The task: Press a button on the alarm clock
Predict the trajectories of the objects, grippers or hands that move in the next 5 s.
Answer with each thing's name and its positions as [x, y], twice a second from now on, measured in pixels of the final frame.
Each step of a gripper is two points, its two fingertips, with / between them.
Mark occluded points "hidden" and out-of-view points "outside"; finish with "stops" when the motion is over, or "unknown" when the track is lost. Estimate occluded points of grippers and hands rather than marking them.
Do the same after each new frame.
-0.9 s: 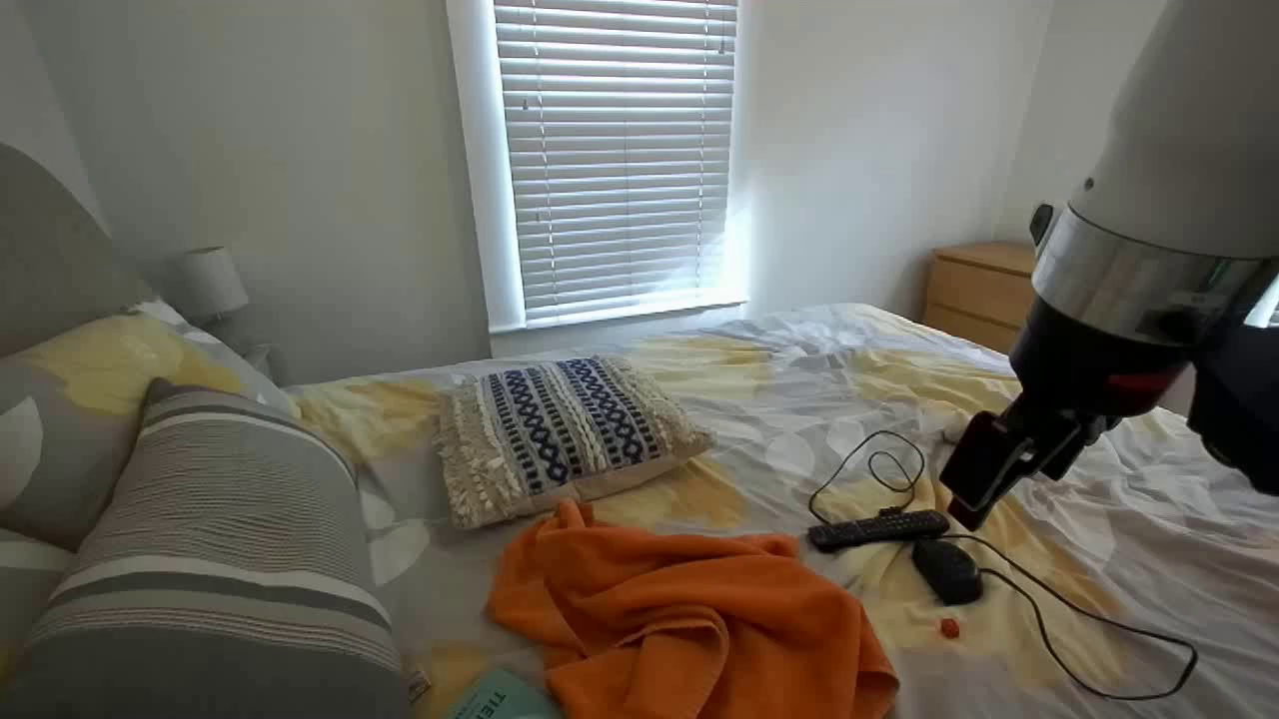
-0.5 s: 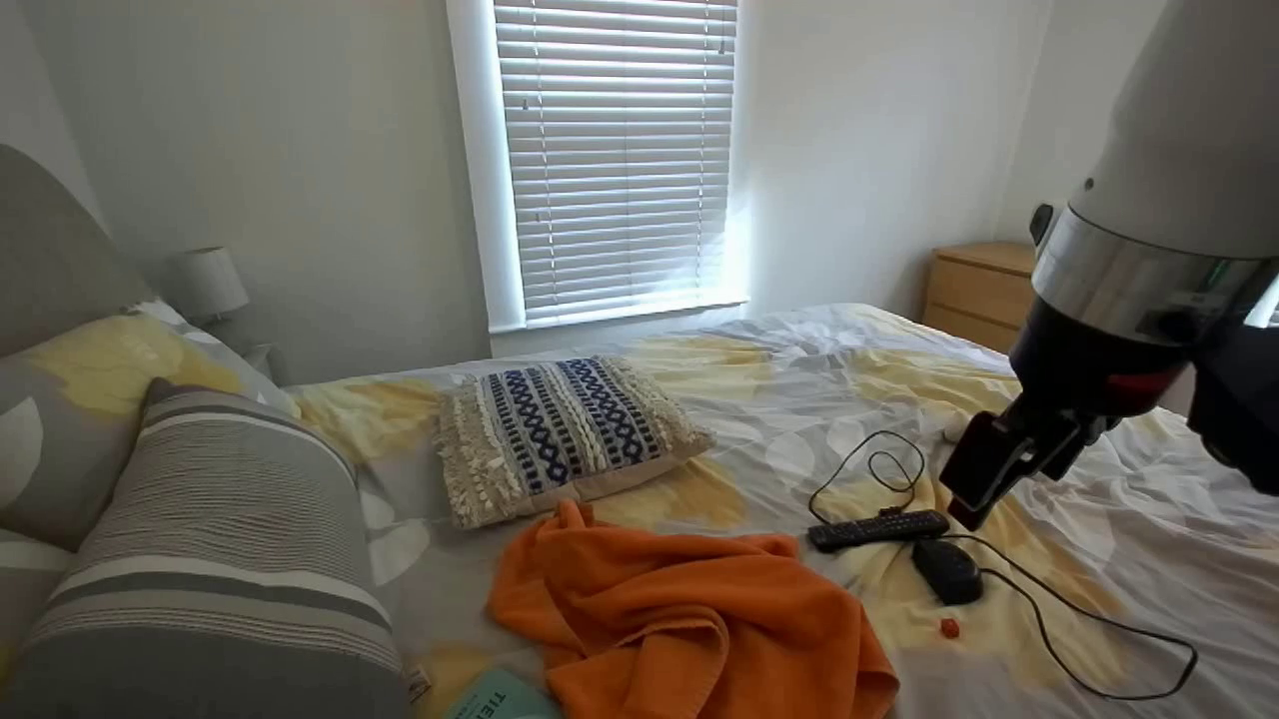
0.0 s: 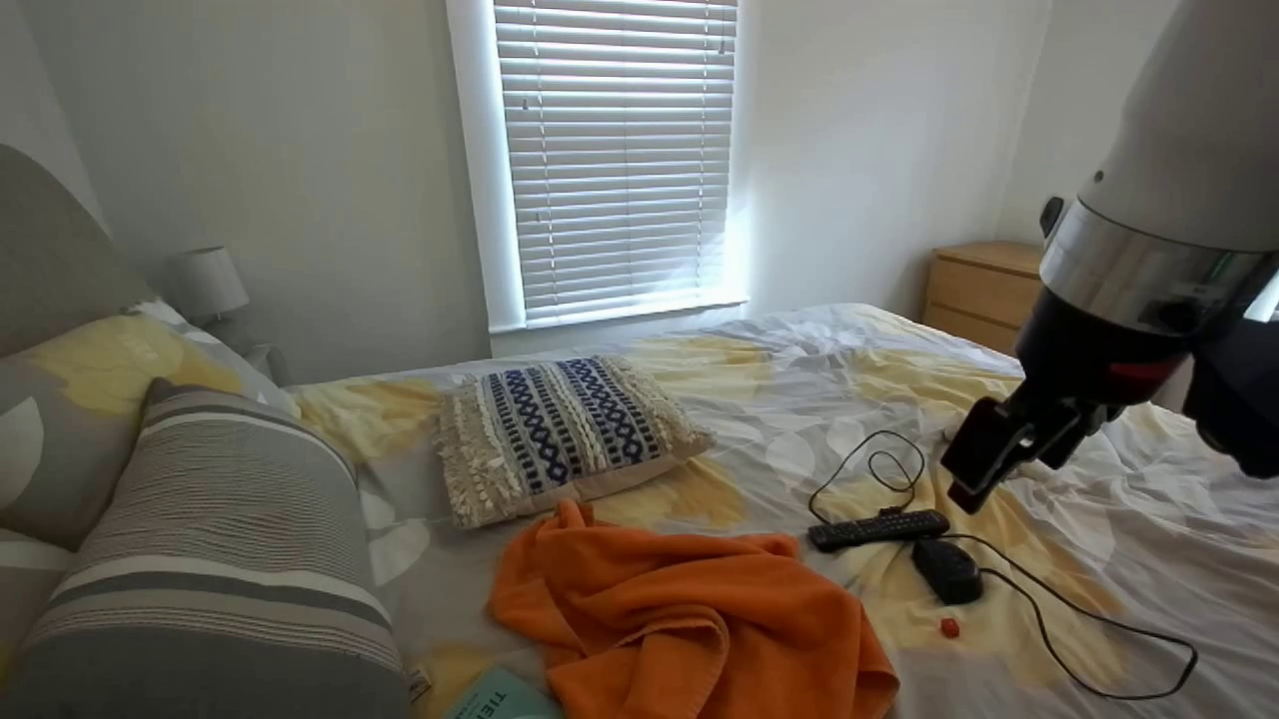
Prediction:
gripper: [1040, 460]/[964, 502] [1075, 436]/[1000, 454] [1064, 463]/[992, 469] [1062, 458]/[990, 463] [1063, 463]/[991, 468] [1040, 490]/[979, 492] [999, 521]/[981, 522] [965, 527]/[965, 527] [949, 539]/[948, 539] [935, 547]/[934, 547] [935, 551]/[934, 551]

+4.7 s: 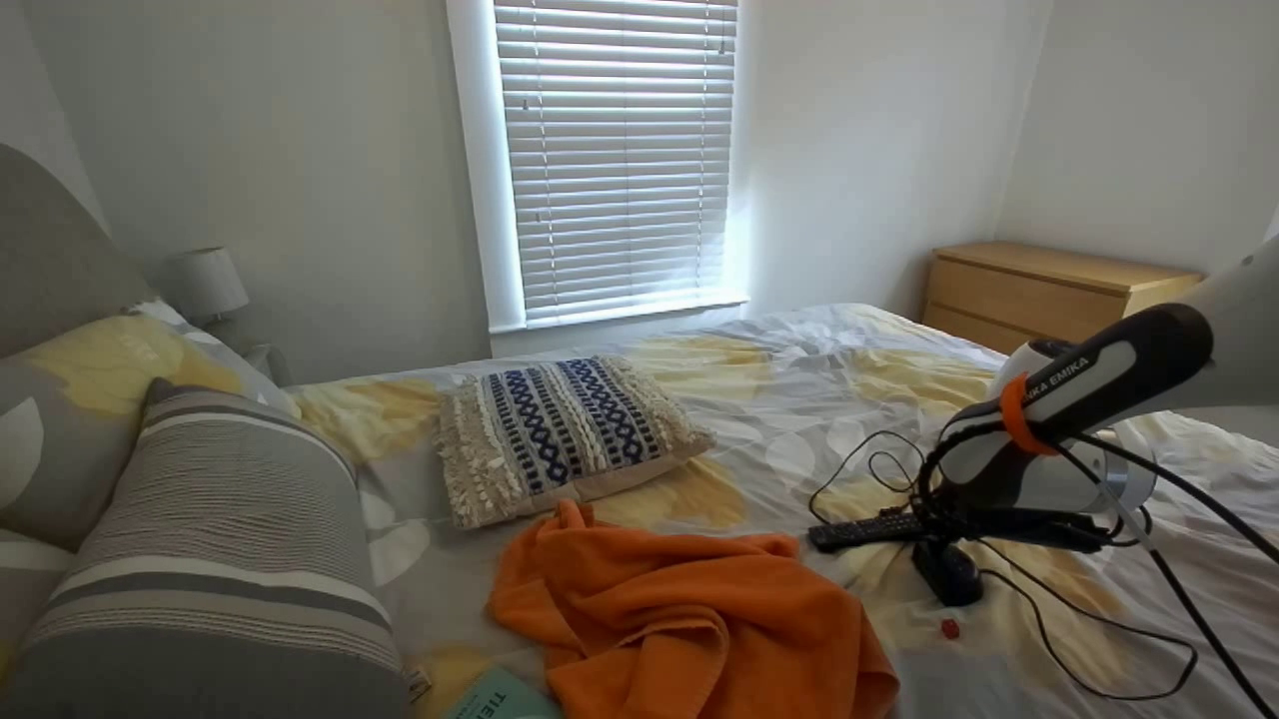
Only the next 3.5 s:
gripper: [933, 549]/[933, 549] [938, 552]/[937, 552] [938, 553]/[938, 553] [933, 557]/[932, 557] [941, 548]/[940, 548] [948, 502]/[948, 501] [967, 483]/[939, 482] [1022, 469]/[952, 477]

